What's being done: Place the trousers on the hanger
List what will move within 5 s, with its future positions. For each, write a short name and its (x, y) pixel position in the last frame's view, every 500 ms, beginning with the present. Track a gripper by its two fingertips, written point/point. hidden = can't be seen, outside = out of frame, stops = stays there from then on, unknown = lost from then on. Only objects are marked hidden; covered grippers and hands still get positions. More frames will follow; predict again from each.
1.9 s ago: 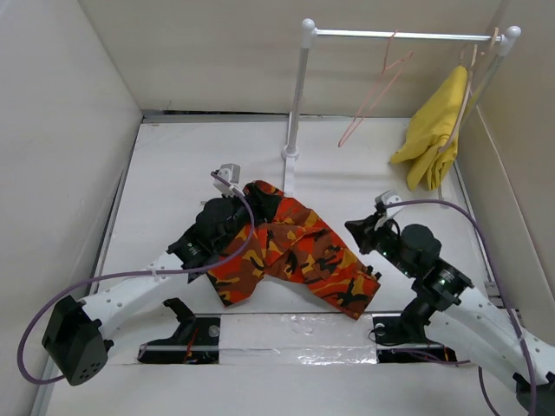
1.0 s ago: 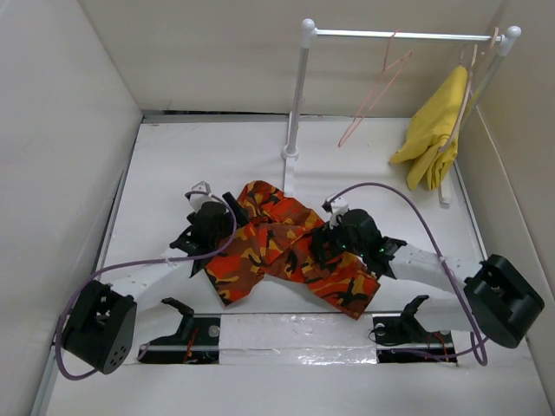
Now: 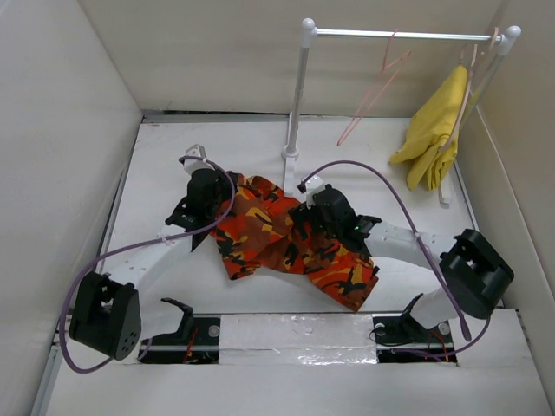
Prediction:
orange camouflage trousers: (289, 239) (289, 239) (281, 234) (271, 245) (270, 252) (270, 252) (277, 250) (312, 241) (311, 249) stops
robot's left gripper: (232, 177)/(232, 177) (228, 177)/(229, 177) (217, 157)/(217, 157) (182, 161)/(184, 159) (182, 159)/(189, 153) (270, 203)/(278, 202) (311, 262)/(317, 266) (362, 304)/(367, 311) (291, 188)/(302, 189) (248, 203)/(262, 199) (261, 209)/(267, 208)
robot's right gripper: (297, 222)/(320, 206) (304, 225)/(322, 212) (295, 227)/(295, 227) (256, 322)/(258, 314) (302, 256)/(302, 256) (337, 264)/(360, 264) (346, 262)/(346, 262) (376, 196)/(379, 197) (353, 210)/(353, 210) (292, 253)/(303, 245) (293, 274)/(304, 265)

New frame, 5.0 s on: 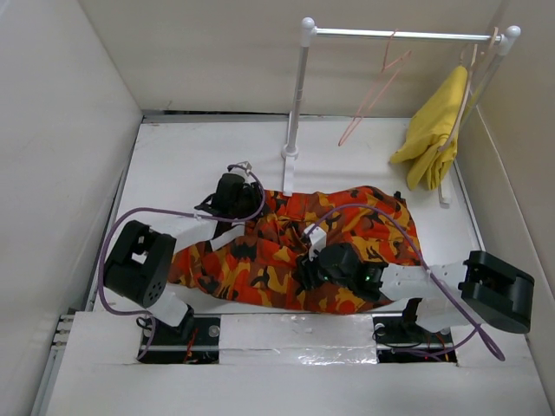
orange camouflage trousers: (309, 251) (310, 254) (310, 254) (310, 254) (304, 249) (297, 243) (290, 242) stops
robot's left gripper: (261, 209)/(267, 208) (260, 181)/(260, 181) (285, 218)/(302, 220) (279, 226)/(290, 227) (269, 202)/(269, 202) (206, 145)/(206, 145) (178, 161)/(191, 148) (200, 196)/(200, 196) (215, 220)/(230, 216) (206, 178)/(206, 178) (150, 161)/(150, 161)
robot's right gripper: (293, 274)/(304, 265) (303, 280)/(314, 272) (309, 279)/(320, 271) (314, 283)/(325, 275) (318, 283)/(329, 277) (318, 282)/(329, 278) (320, 283)/(331, 279) (326, 279)/(327, 278) (324, 279)/(332, 276) stops

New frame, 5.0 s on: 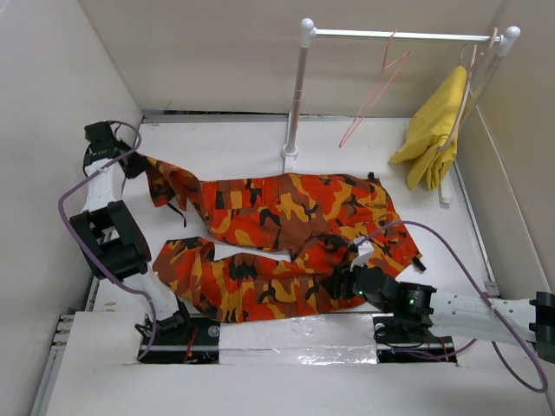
orange camouflage trousers: (286, 242) (284, 242) (282, 242) (280, 242) (280, 242) (315, 240) (325, 239) stops
robot's left gripper: (148, 165)/(148, 165) (127, 177)/(132, 171) (155, 142)/(168, 131) (220, 164)/(233, 161) (224, 164)/(237, 162) (225, 175)/(238, 172) (200, 181)/(213, 175) (190, 206)/(200, 195) (200, 199)/(203, 196) (194, 214)/(203, 203) (194, 193)/(195, 191)
robot's right gripper: (321, 279)/(334, 274) (334, 269)/(334, 269) (370, 213)/(384, 215) (375, 196)/(396, 201) (380, 200)/(380, 200) (442, 207)/(442, 207) (425, 201)/(426, 202) (368, 225)/(369, 225) (362, 226)/(364, 225) stops

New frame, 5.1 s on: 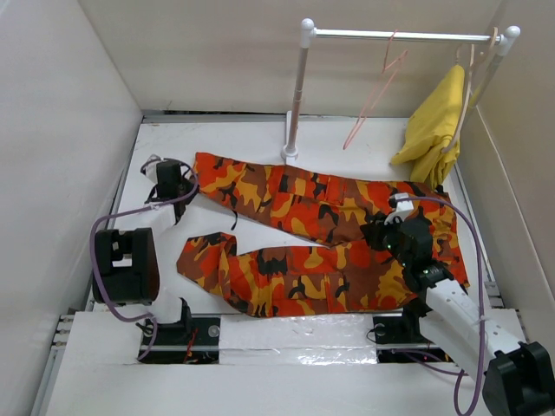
orange camouflage trousers: (326, 238) (331, 239) (336, 240) (336, 240) (336, 240) (336, 240) (336, 240) (331, 237) (315, 237) stops
robot's left gripper: (194, 187)/(194, 186) (300, 183)/(300, 183) (301, 203)/(317, 206) (247, 190)/(260, 184) (252, 201)/(262, 191) (250, 196)/(255, 187) (253, 190)/(253, 189) (190, 131)/(190, 131) (113, 185)/(123, 165) (174, 155)/(176, 153) (187, 160)/(190, 157)
robot's right gripper: (361, 225)/(364, 224) (360, 224)/(363, 223) (360, 224)/(363, 223) (361, 224)/(361, 224) (359, 225)/(359, 225) (357, 225)/(357, 225) (356, 226)/(356, 226) (356, 225)/(357, 225) (349, 228)/(355, 227) (276, 250)/(278, 247) (224, 269)/(243, 250)

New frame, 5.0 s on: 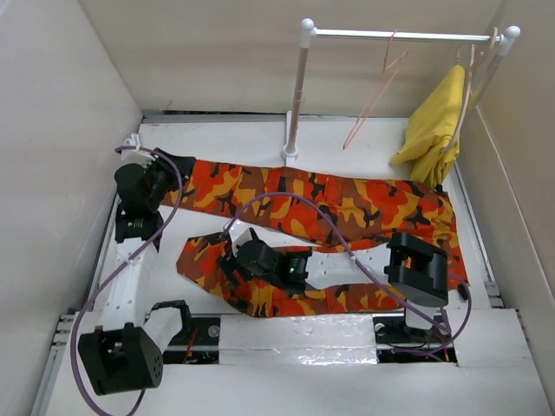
robot's left gripper: (189, 160)/(192, 158) (252, 171)/(259, 172) (241, 225)/(261, 233) (224, 234)/(243, 241) (231, 235)/(231, 235) (177, 173)/(177, 173) (173, 228)/(178, 216) (228, 212)/(230, 211) (230, 219)/(245, 217) (227, 212)/(238, 211) (231, 207)/(231, 207)
robot's right gripper: (225, 268)/(244, 250) (314, 216)/(314, 216) (350, 219)/(355, 218) (347, 220)/(352, 218) (345, 222)/(350, 220) stops

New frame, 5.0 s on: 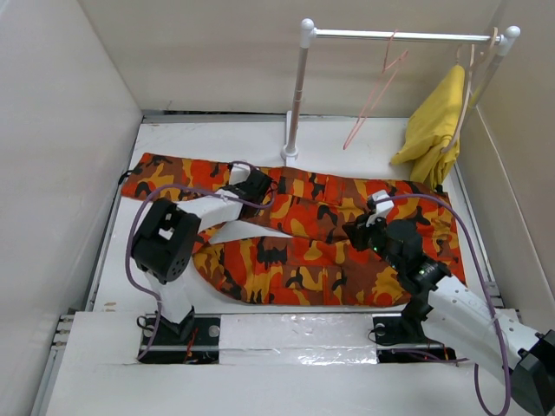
orange camouflage trousers: (313, 232) (313, 231) (306, 233) (294, 228) (286, 223) (280, 219) (274, 216) (272, 215) (274, 215) (297, 226) (302, 227)
robot's left gripper: (231, 207)/(231, 207) (198, 173)/(198, 173) (121, 212)/(121, 212) (118, 218)/(118, 218) (132, 215)/(132, 215) (132, 214)/(132, 214) (133, 214)/(133, 214) (134, 214)/(134, 214) (134, 214)/(134, 214) (129, 214)/(129, 214) (126, 200)/(126, 200)
robot's right gripper: (343, 224)/(346, 222) (343, 226)/(352, 224) (332, 251)/(340, 249) (316, 224)/(325, 222) (398, 210)/(411, 216) (371, 186)/(380, 190) (376, 174)/(391, 180) (410, 226)/(424, 236) (411, 226)/(411, 226) (458, 221)/(458, 221) (449, 226)/(449, 226)

